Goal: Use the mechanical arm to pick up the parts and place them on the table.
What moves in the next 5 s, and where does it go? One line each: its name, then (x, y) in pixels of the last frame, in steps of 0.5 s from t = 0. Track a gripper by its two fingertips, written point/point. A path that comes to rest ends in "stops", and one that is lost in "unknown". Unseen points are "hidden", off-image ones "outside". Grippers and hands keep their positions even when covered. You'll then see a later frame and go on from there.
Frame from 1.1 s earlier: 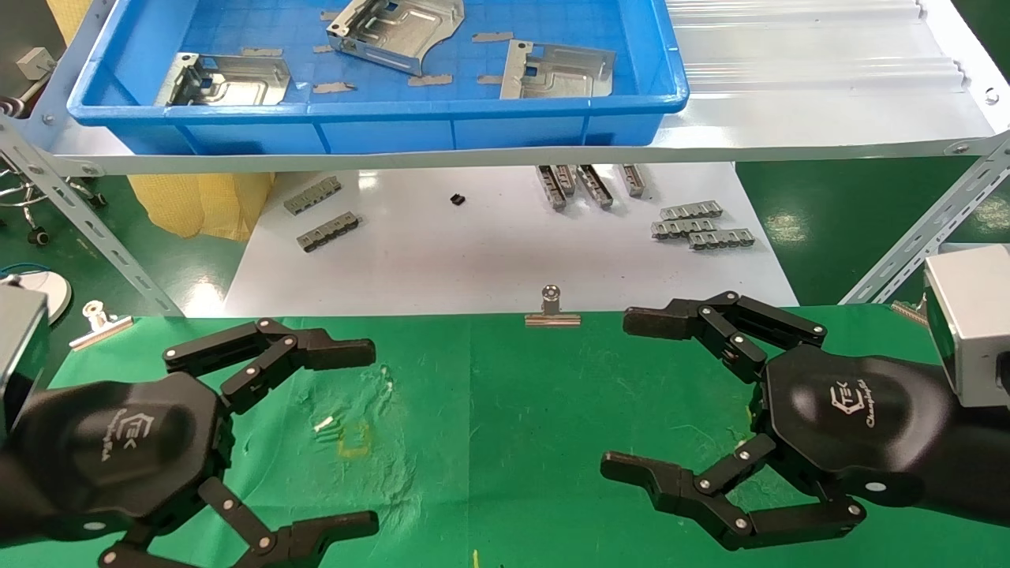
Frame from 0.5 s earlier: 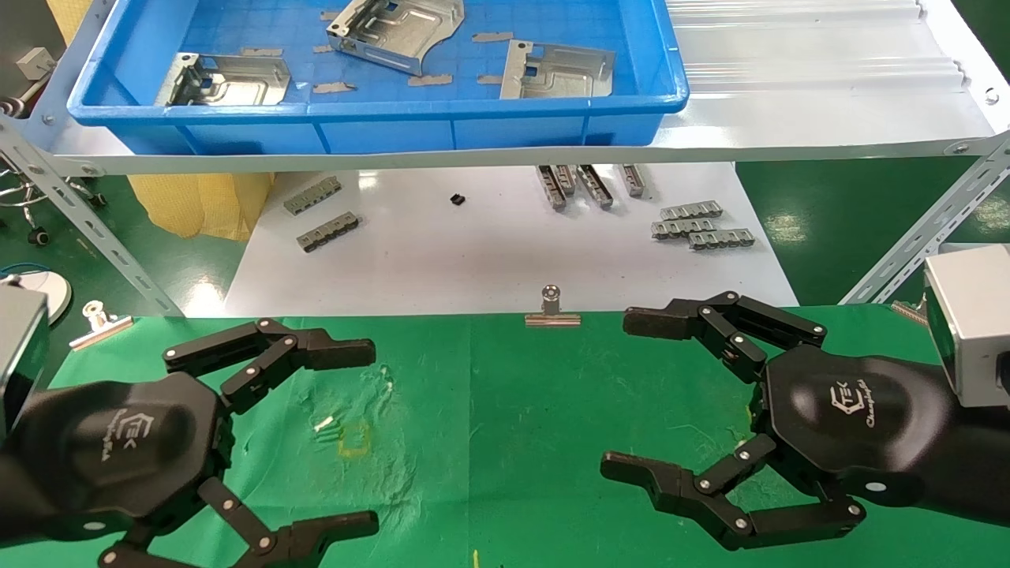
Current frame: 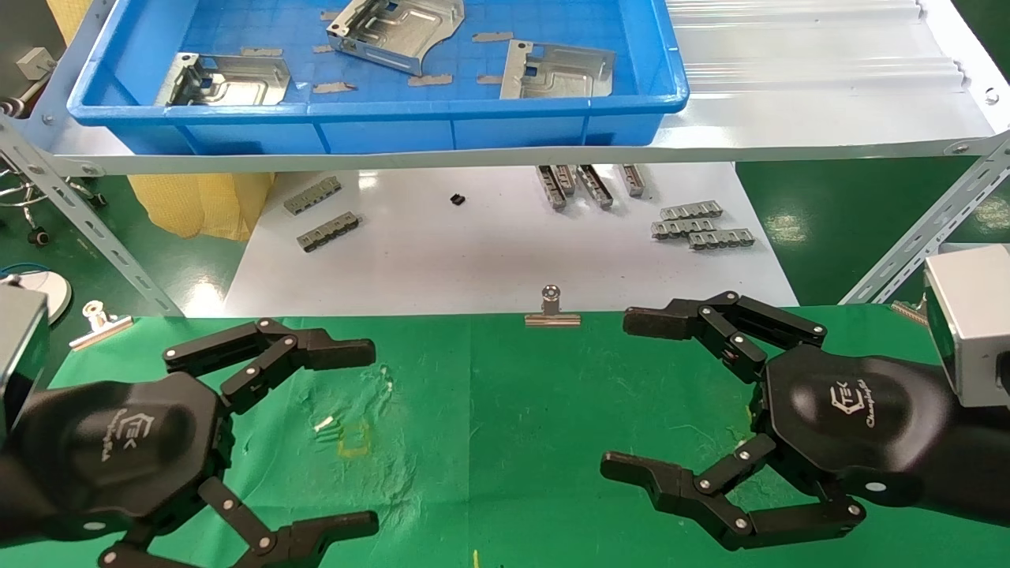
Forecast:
stamped metal bracket plate: (396, 30) (396, 30) (396, 30) (396, 30) (396, 30) (396, 30) (396, 30) (396, 30) (397, 29) (419, 26) (435, 73)
robot's left gripper: (379, 491)/(373, 354) (379, 491)/(373, 354) (379, 491)/(373, 354) (386, 438)/(375, 304) (428, 103)/(385, 23) outside outside (391, 2)/outside (380, 6)/outside outside outside
robot's right gripper: (665, 445)/(670, 333) (660, 438)/(666, 337) (648, 416)/(653, 350) (642, 391)/(644, 370) (642, 383)/(642, 377) (642, 383)/(642, 377) (642, 383)/(642, 377) (642, 383)/(642, 377) (642, 385)/(642, 375) (643, 401)/(647, 361) (653, 428)/(659, 343)

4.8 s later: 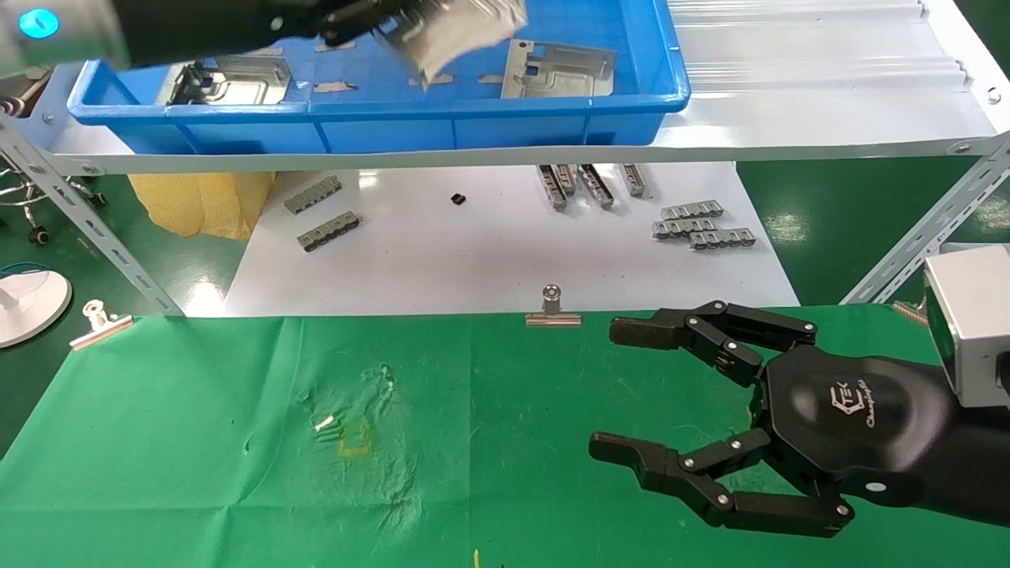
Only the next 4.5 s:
stamped metal bracket plate: (450, 22) (413, 148) (372, 401) (357, 445) (347, 445) stops
robot's left gripper: outside (410, 77)/(405, 63) (382, 335)/(382, 322) (361, 392)/(361, 380) (361, 393)/(361, 378) (365, 385)/(358, 348) (365, 392)/(352, 329) (372, 386)/(355, 310) (376, 390)/(358, 303) (377, 412)/(362, 311)
robot's right gripper: (648, 417)/(653, 349) (661, 440)/(666, 336) stops

